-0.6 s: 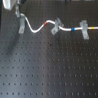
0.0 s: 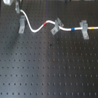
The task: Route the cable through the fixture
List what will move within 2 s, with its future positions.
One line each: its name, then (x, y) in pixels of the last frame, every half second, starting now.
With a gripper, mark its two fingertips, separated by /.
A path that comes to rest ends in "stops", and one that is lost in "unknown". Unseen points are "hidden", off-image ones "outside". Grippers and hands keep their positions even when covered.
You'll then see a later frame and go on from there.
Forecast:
robot gripper: (18, 13)/(20, 11) (18, 13)/(19, 11) (18, 14)/(19, 12) (17, 14)/(18, 13) (15, 15)/(17, 13)

